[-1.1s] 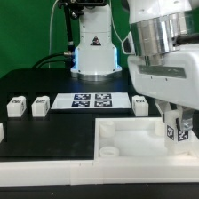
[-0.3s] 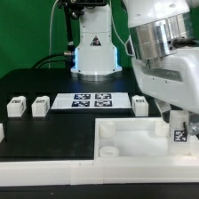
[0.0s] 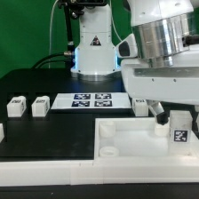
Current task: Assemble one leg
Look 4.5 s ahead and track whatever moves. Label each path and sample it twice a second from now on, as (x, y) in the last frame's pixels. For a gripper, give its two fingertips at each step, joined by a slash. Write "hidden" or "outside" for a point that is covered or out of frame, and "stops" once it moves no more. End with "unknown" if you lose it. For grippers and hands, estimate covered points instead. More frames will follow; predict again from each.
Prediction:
robot gripper: (163, 124)/(197, 130) (158, 125)/(197, 128) (161, 125)/(195, 128) (169, 124)/(188, 130) (177, 122)/(181, 132) (169, 124)/(192, 132) (154, 125)/(197, 127) (163, 126)/(193, 128) (170, 121)/(188, 131) (175, 124)/(182, 133)

